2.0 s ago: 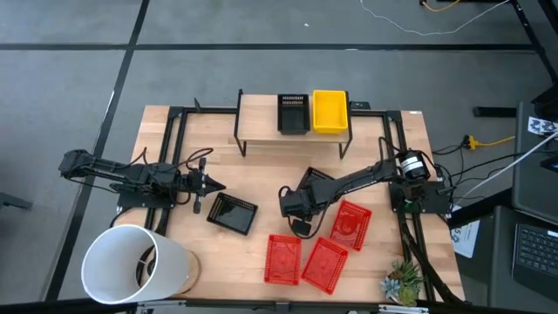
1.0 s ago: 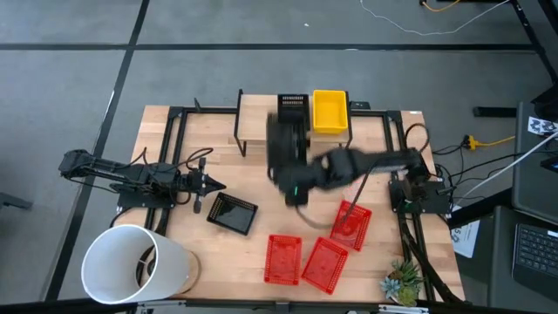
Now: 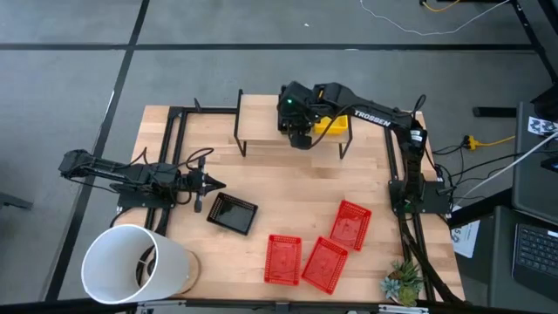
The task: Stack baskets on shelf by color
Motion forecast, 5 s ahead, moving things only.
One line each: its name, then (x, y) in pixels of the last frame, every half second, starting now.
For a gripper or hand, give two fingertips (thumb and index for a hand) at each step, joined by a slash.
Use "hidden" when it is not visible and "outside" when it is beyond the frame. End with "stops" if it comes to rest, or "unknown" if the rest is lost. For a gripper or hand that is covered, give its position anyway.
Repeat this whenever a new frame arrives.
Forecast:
black basket: (232, 214) (232, 214) (232, 214) (232, 214) (233, 213) (233, 212) (231, 209) (248, 209) (270, 159) (286, 121) (292, 106)
robot's right gripper: (294, 128)/(294, 127) (295, 135)/(296, 129) (276, 170)/(275, 164) (252, 219)/(249, 214) (252, 222)/(249, 218) (255, 222)/(252, 218) (253, 218)/(251, 214) (262, 220)/(262, 220) (281, 182)/(281, 182) (296, 126)/(296, 125) (299, 130)/(299, 130)

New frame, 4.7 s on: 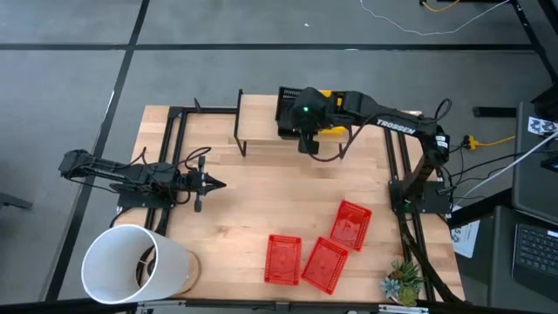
robot's right gripper: (297, 128)/(297, 127) (300, 127)/(300, 127) (297, 124)/(297, 124) (295, 126)/(295, 126) (297, 128)/(297, 126) (294, 129)/(295, 122) (289, 117)/(291, 111) (288, 117)/(290, 111) (286, 117)/(288, 112) (285, 152)/(285, 146) (290, 142)/(290, 137)

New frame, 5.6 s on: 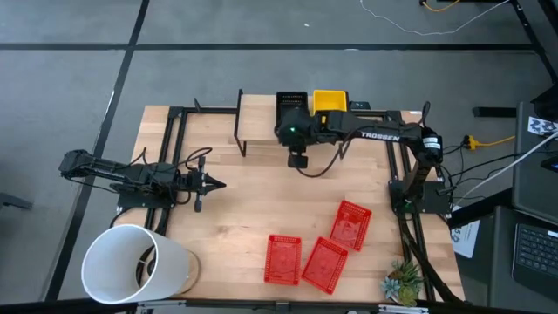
red basket: (350, 225) (350, 225) (342, 221) (299, 203) (279, 195) (275, 194) (271, 192) (264, 193) (259, 194) stops
red basket: (324, 265) (324, 265) (324, 265) (324, 265) (325, 264) (327, 261) (317, 240) (300, 212) stops
robot's left gripper: (227, 185)/(227, 185) (227, 185)/(227, 185) (227, 186)/(227, 186) (227, 185)/(227, 185) (227, 185)/(227, 185) (227, 185)/(227, 185) (227, 185)/(227, 185) (227, 184)/(227, 184) (229, 184)/(229, 184) (248, 184)/(248, 184) (261, 185)/(261, 185)
robot's right gripper: (286, 145)/(287, 139) (324, 183)/(325, 177) (348, 232)/(349, 226) (305, 211)/(305, 206) (295, 221)/(296, 216) (322, 268)/(322, 263) (313, 234)/(314, 230) (285, 211)/(286, 206) (303, 212)/(305, 206) (345, 206)/(347, 201) (342, 206)/(341, 201)

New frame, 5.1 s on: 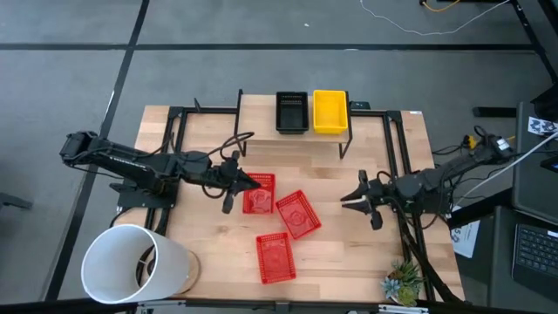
red basket: (259, 194) (259, 194) (259, 194) (259, 194) (259, 194) (259, 194) (258, 190) (258, 183) (257, 178) (256, 174) (255, 168)
robot's left gripper: (261, 185)/(261, 185) (260, 188)/(260, 188) (257, 190)/(257, 190) (257, 191)/(257, 191) (258, 215)/(258, 215) (259, 212)/(259, 216) (267, 217)/(266, 221) (264, 210)/(264, 215) (260, 199)/(259, 204) (257, 195)/(257, 199) (256, 189)/(255, 193)
robot's right gripper: (342, 207)/(341, 201) (341, 194)/(340, 189) (345, 187)/(345, 182) stops

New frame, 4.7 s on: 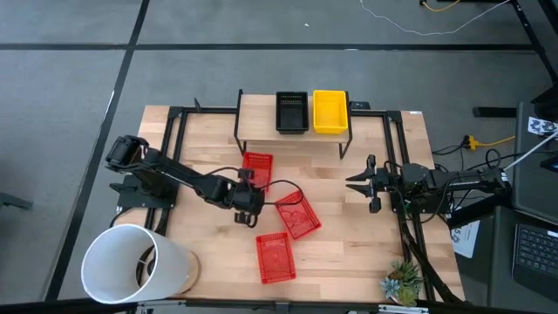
red basket: (255, 172) (255, 166) (255, 163) (256, 159) (256, 158) (257, 163) (261, 167) (260, 130) (258, 109) (256, 115) (256, 115)
robot's left gripper: (257, 191)/(257, 196) (257, 187)/(256, 192) (258, 185)/(257, 189) (257, 178)/(257, 182) (256, 174)/(256, 178) (257, 179)/(256, 181) (264, 198)/(264, 198) (260, 146)/(260, 146) (258, 128)/(258, 128) (259, 134)/(259, 134) (259, 132)/(259, 134)

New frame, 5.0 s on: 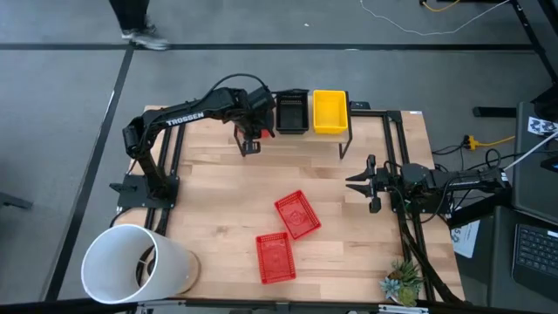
red basket: (298, 215) (298, 215) (298, 215) (298, 215) (298, 215) (297, 213) (308, 219) (280, 176) (255, 101) (259, 104) (255, 95)
human hand: outside outside outside outside outside outside outside outside (454, 25)/(446, 31) (418, 41)/(405, 39) (532, 100)/(521, 98)
robot's left gripper: (259, 132)/(259, 134) (261, 130)/(261, 134) (303, 205)/(302, 209) (312, 224)/(313, 227) (308, 230)/(309, 234) (304, 232)/(305, 236) (306, 241)/(306, 241) (284, 212)/(284, 212) (257, 127)/(257, 127) (255, 123)/(255, 123) (250, 115)/(250, 115)

